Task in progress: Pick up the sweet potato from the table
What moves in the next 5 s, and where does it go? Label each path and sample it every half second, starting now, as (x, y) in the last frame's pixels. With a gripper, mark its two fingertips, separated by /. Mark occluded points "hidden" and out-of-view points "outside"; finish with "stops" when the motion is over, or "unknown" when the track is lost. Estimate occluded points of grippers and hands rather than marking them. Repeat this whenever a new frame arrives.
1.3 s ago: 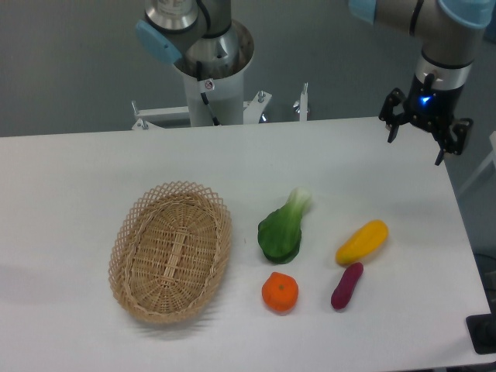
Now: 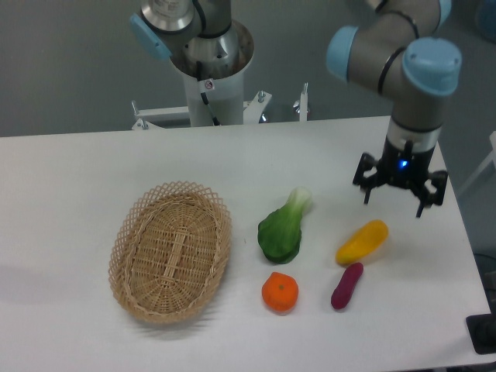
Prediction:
purple sweet potato: (347, 286) (347, 286) (347, 286) (347, 286) (347, 286) (348, 287) (351, 287) (356, 282) (366, 266) (349, 225) (339, 209)
gripper: (417, 213)/(369, 201) (389, 268)/(344, 255) (373, 285)/(331, 271) (366, 290)/(325, 276) (369, 289)/(329, 276) (360, 289)/(338, 281) (360, 289)/(343, 282) (364, 287)/(349, 281) (379, 270)/(363, 264) (358, 223)/(342, 216) (351, 211)/(335, 204)

